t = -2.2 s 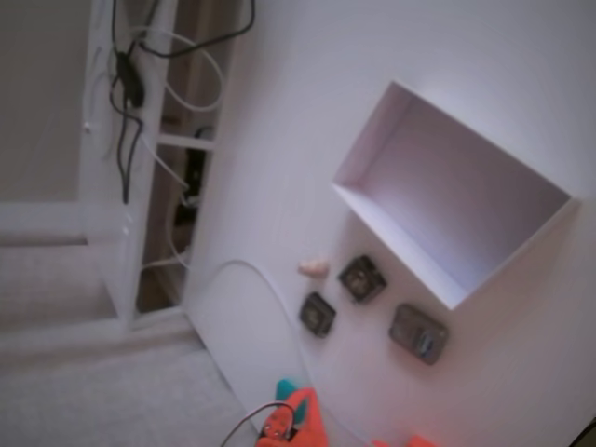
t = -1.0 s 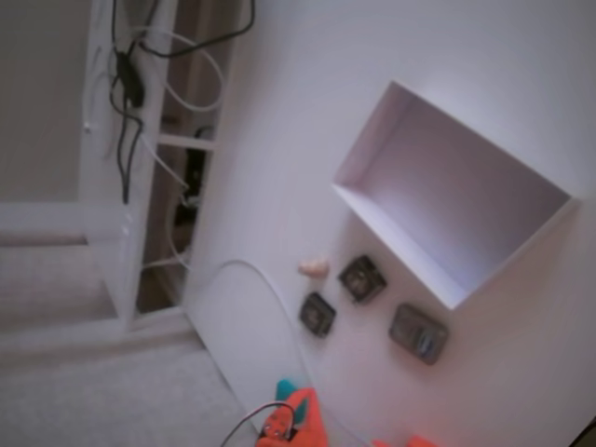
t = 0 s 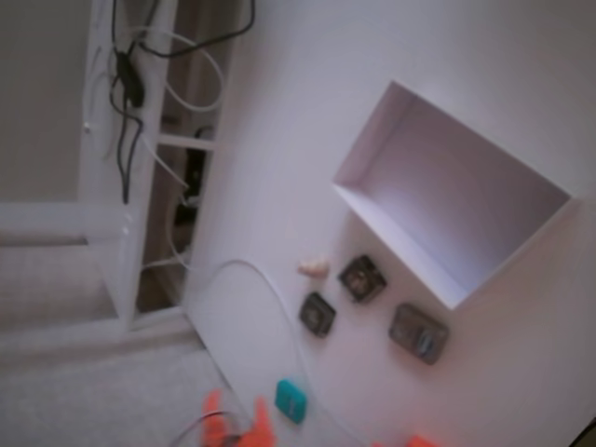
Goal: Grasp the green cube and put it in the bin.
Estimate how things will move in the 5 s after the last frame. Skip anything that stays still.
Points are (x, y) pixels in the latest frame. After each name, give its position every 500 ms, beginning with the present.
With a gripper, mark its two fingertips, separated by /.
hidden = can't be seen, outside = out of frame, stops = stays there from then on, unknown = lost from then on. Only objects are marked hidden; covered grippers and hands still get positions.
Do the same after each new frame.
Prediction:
orange gripper: (216, 392)/(261, 398) outside outside outside (214, 433)/(272, 436) (245, 419)/(297, 423) (260, 409)/(308, 416) (269, 403)/(313, 412) (277, 398)/(318, 407) stops

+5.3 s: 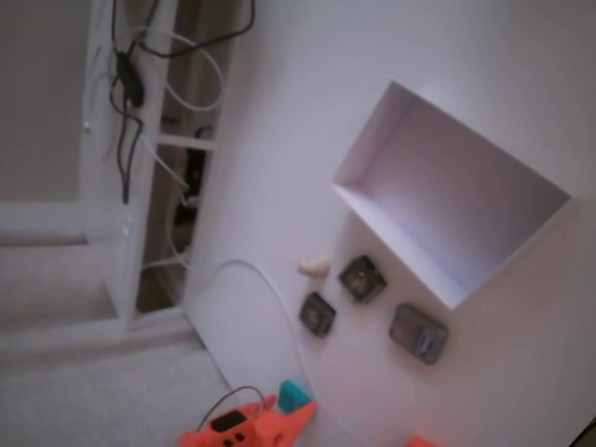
green dental floss box: (295, 400) (296, 400) (297, 395) (297, 394) (296, 393) (290, 390) (257, 361) (268, 275) (335, 218) (384, 185) (389, 173)
orange gripper: (275, 396)/(316, 403) (278, 397)/(316, 404) (282, 398)/(316, 404) (282, 396)/(315, 404) (281, 394)/(314, 402) (275, 390)/(307, 396) (239, 360)/(277, 366) (244, 266)/(291, 287) (306, 202)/(355, 238) (325, 174)/(391, 219) (211, 250)/(294, 260)

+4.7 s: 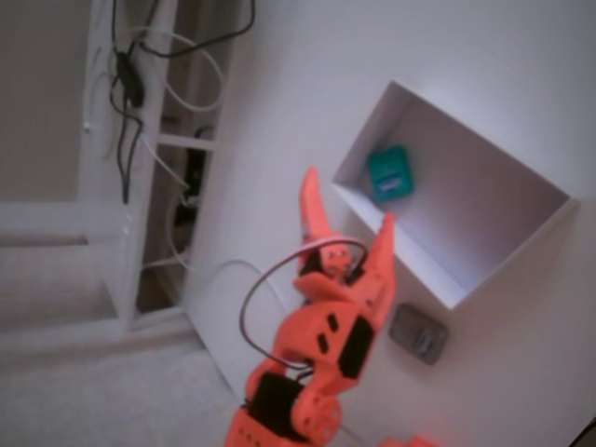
orange gripper: (312, 168)/(390, 213) (143, 305)/(229, 291) (183, 355)/(257, 338) (221, 394)/(285, 378) (259, 393)/(311, 390) (305, 391)/(311, 390) stops

